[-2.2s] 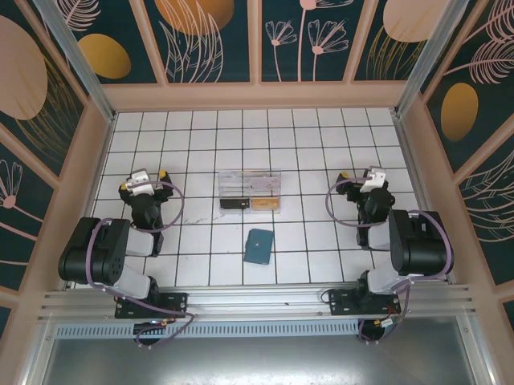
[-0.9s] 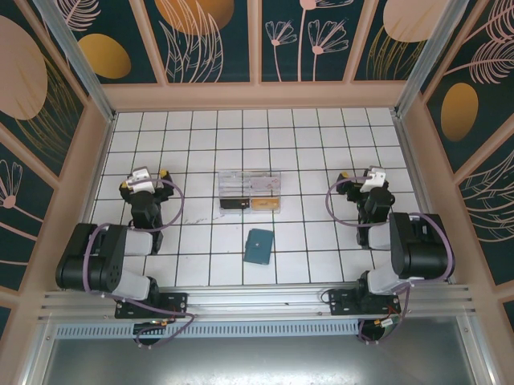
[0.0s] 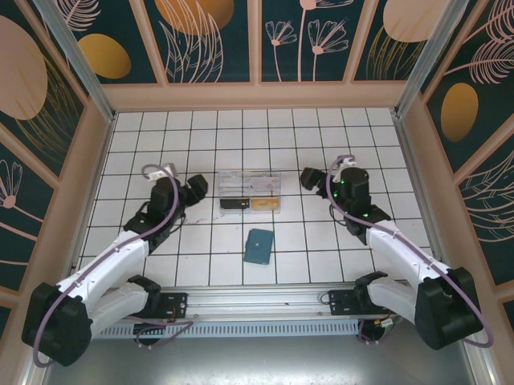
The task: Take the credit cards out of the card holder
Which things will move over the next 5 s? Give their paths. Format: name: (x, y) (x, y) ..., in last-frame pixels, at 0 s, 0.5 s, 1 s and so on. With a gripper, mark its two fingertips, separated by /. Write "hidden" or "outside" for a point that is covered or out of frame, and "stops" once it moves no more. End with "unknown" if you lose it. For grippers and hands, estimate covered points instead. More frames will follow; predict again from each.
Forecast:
robot's left gripper: (183, 186)/(200, 177) (242, 217)/(257, 216) (255, 241)/(263, 242) (258, 242)/(267, 244) (260, 242)/(262, 243) (257, 240)/(258, 240) (257, 239)/(257, 239) (259, 238)/(260, 238) (245, 233)/(246, 233) (254, 234)/(265, 235) (258, 235)/(270, 237)
robot's right gripper: (306, 170)/(329, 176) (289, 201)/(311, 203) (295, 210)/(316, 212) (295, 210)/(316, 213) (295, 210)/(316, 213) (287, 217)/(307, 218) (273, 229)/(283, 229) (262, 231)/(268, 231) (267, 227)/(268, 227) stops

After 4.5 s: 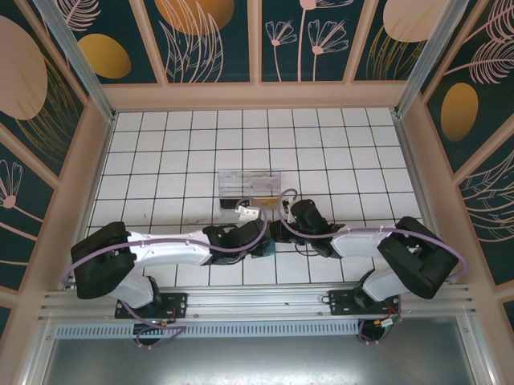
robot's left gripper: (254, 234)/(265, 235) (258, 235)/(270, 237) (262, 236)/(264, 236) (237, 232)/(238, 232) (244, 226)/(244, 226) (254, 221)/(254, 221) (254, 222)/(255, 222) (254, 221)/(254, 221) (233, 227)/(233, 227) (220, 231)/(236, 230) (223, 216)/(243, 212)
robot's right gripper: (268, 228)/(269, 228) (270, 228)/(271, 229) (270, 228)/(271, 228) (273, 227)/(273, 227) (274, 222)/(286, 222) (273, 222)/(285, 222) (260, 223)/(272, 222) (265, 222)/(268, 221) (280, 219)/(280, 219) (286, 227)/(287, 227) (287, 229)/(288, 229)

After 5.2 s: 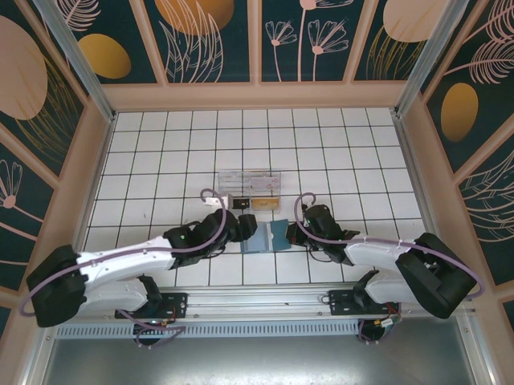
robot's left gripper: (235, 220)/(253, 217) (244, 235)/(260, 233) (249, 237)/(263, 235) (254, 233)/(271, 232) (247, 230)/(263, 229) (248, 234)/(264, 233) (252, 232)/(276, 232) (254, 232)/(278, 232) (257, 230)/(281, 230) (270, 228)/(292, 230) (274, 228)/(295, 229)
robot's right gripper: (287, 229)/(288, 229) (286, 229)/(287, 229) (287, 229)/(287, 229) (286, 229)/(287, 229) (286, 229)/(287, 229) (286, 229)/(287, 229) (286, 229)/(287, 229) (286, 229)/(288, 229) (286, 225)/(296, 226) (295, 223)/(319, 227) (297, 222)/(322, 227)

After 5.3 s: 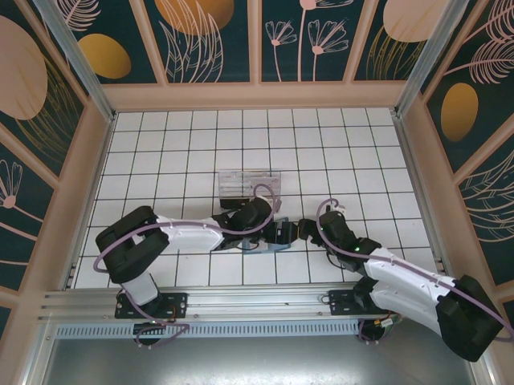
pale pink credit card: (258, 237) (258, 237) (258, 237) (258, 237) (259, 237) (259, 237) (261, 236) (264, 235) (264, 235) (272, 231) (284, 220)
robot's left gripper: (277, 229)/(298, 230) (254, 218)/(263, 218) (248, 229)/(248, 229) (250, 233)/(251, 233) stops
robot's right gripper: (301, 224)/(326, 229) (290, 215)/(302, 216) (270, 221)/(271, 221) (265, 231)/(267, 231) (264, 233)/(267, 233) (264, 233)/(266, 233) (269, 229)/(270, 229) (269, 228)/(274, 229) (268, 230)/(271, 231) (271, 227)/(272, 227) (299, 218)/(299, 218)

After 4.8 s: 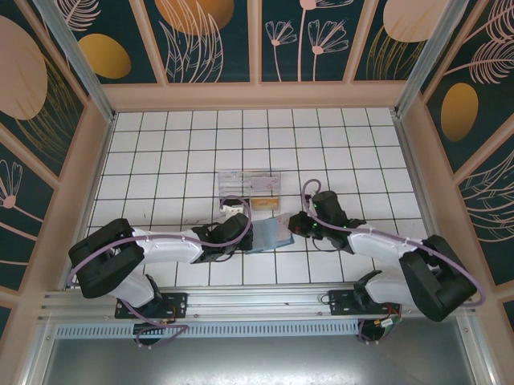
pale pink credit card: (285, 227) (283, 210) (281, 200) hidden hidden hidden hidden hidden hidden hidden hidden
robot's left gripper: (249, 233)/(250, 233) (243, 227)/(256, 227) (211, 210)/(235, 208) (190, 214)/(214, 213) (186, 214)/(210, 212) stops
robot's right gripper: (288, 222)/(289, 222) (300, 206)/(300, 206) (273, 195)/(273, 195) (261, 192)/(261, 191) (260, 179)/(260, 178) (267, 181)/(267, 180) (264, 181)/(264, 180) (261, 179)/(261, 178) (264, 173)/(266, 165) (265, 173)/(270, 158) (262, 183)/(268, 164)

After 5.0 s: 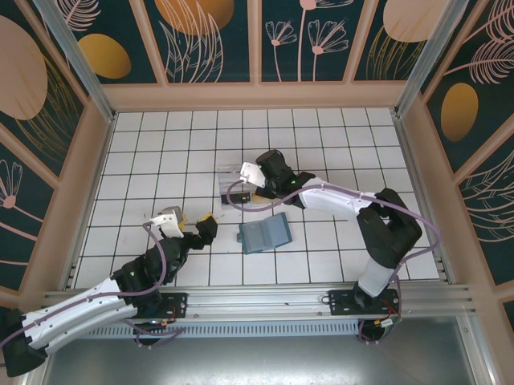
robot's left gripper: (184, 214)/(209, 212) (184, 214)/(209, 212) (184, 214)/(210, 213) (201, 211)/(226, 210) (240, 220)/(257, 220) (248, 233)/(262, 233) (246, 235)/(260, 235) (242, 236)/(255, 236) (245, 236)/(259, 236) (248, 233)/(273, 234) (262, 229)/(283, 231)
robot's right gripper: (262, 183)/(268, 163) (267, 169)/(275, 151) (267, 170)/(286, 149) (283, 189)/(307, 184) (277, 218)/(288, 216) (284, 226)/(290, 225) (283, 229)/(285, 228) stops

